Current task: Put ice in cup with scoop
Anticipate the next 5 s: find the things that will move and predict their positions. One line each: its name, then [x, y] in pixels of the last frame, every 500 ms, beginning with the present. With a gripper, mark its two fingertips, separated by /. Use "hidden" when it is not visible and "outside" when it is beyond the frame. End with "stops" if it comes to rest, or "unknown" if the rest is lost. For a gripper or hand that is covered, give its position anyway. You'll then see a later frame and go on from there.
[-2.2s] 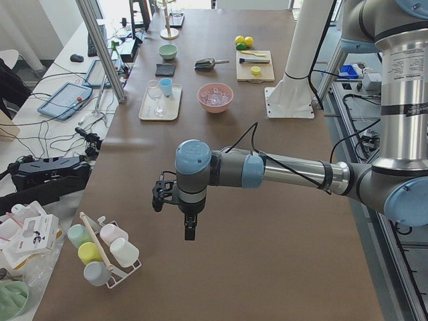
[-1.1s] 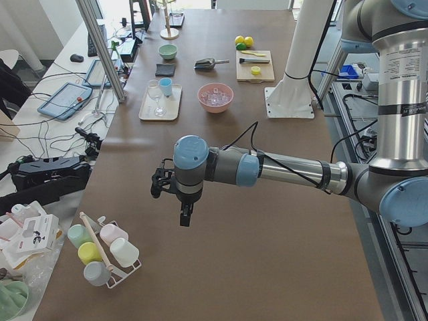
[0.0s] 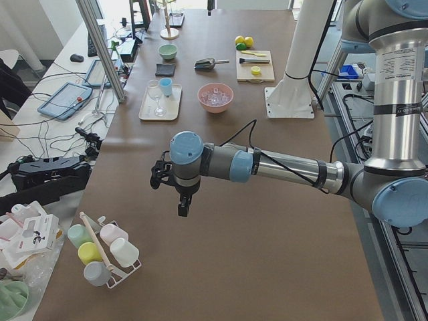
robot's left gripper: [185, 212]/[190, 189] [177, 174]/[188, 155] [180, 144]/[196, 132] [189, 124]/[207, 120] [195, 116]/[212, 117] [200, 113]/[216, 116] [200, 117]/[216, 120] [199, 116]/[214, 119] [202, 115]/[218, 117] stops
robot's right gripper: [210, 17]/[211, 12] [211, 33]/[213, 28] [215, 47]/[217, 40] [221, 59]/[223, 51] [221, 62]/[222, 56] [223, 65]/[224, 58] [224, 67]/[224, 60] [224, 67]/[224, 62] stops

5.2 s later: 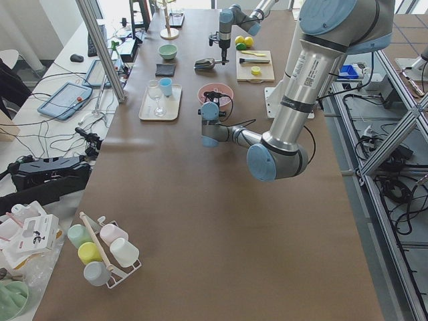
metal scoop: [209, 64] [208, 61] [207, 58] [202, 60] [197, 59] [192, 56] [191, 56] [191, 55] [192, 55] [199, 58] [211, 60]
robot's right gripper: [223, 66]/[223, 64] [226, 61]/[225, 59] [223, 58]/[222, 57] [218, 62]/[217, 60] [211, 60]/[211, 58] [208, 56]/[207, 54] [207, 56]/[204, 54] [203, 50]/[201, 49] [203, 49]/[201, 48] [210, 51]/[207, 50] [223, 51]/[220, 50]

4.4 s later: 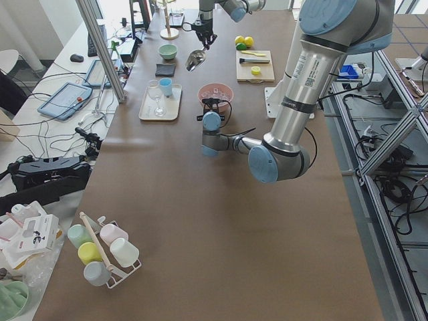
metal scoop: [197, 58] [210, 60] [217, 63] [222, 67] [225, 69] [227, 71] [226, 73] [225, 75] [223, 77] [221, 80] [220, 82]
robot's right gripper: [208, 50]/[205, 49] [221, 51]/[218, 51] [227, 50]/[224, 49] [230, 53]/[227, 52] [236, 53]/[232, 52] [236, 52]/[233, 51] [235, 55]/[231, 54] [234, 57]/[230, 56] [232, 60]/[229, 59] [231, 62]/[228, 61] [230, 65]/[227, 64]

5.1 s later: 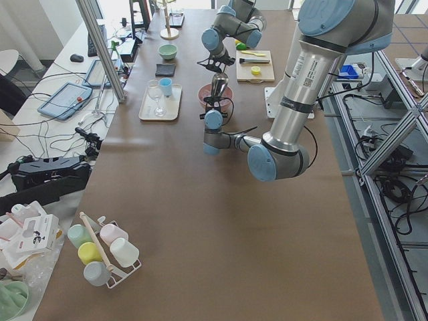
robot's right gripper: [230, 65]/[226, 64] [227, 69]/[224, 68] [227, 72]/[224, 71] [226, 75]/[222, 74] [225, 77]/[222, 76] [225, 79]/[221, 78] stops

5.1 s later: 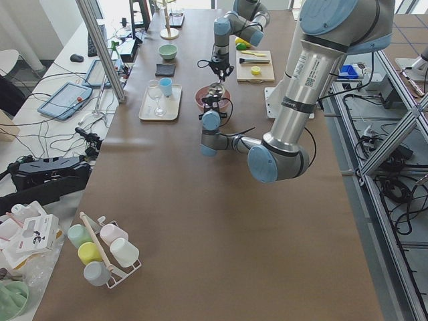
metal scoop: [216, 89] [216, 87] [216, 86] [215, 84] [213, 82] [210, 79] [203, 73] [196, 67] [189, 62] [184, 64] [178, 65]
robot's left gripper: [205, 115]/[221, 115] [205, 116]/[220, 115] [204, 116]/[220, 115] [204, 117]/[219, 116] [202, 117]/[217, 116] [197, 118]/[213, 117] [193, 119]/[209, 117] [194, 127]/[210, 122] [190, 143]/[206, 134] [187, 162]/[202, 150] [189, 187]/[199, 170]
robot's right gripper: [224, 82]/[221, 81] [225, 80]/[222, 79] [224, 81]/[221, 80] [224, 81]/[221, 81] [225, 81]/[222, 80] [223, 77]/[220, 76] [216, 69]/[213, 68] [211, 62]/[208, 61] [206, 59]/[204, 58] [200, 59]/[198, 57] [195, 61]/[194, 59]

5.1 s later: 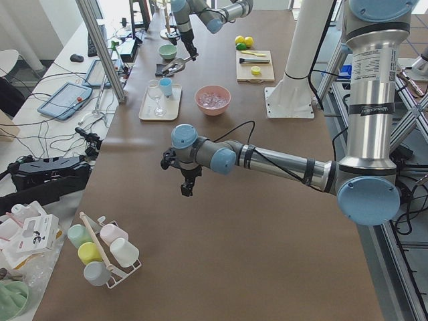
robot's left gripper: [190, 194]/[199, 176] [197, 221]/[201, 200] [197, 226]/[198, 203] [194, 222]/[194, 199] [194, 221]/[193, 198] stops

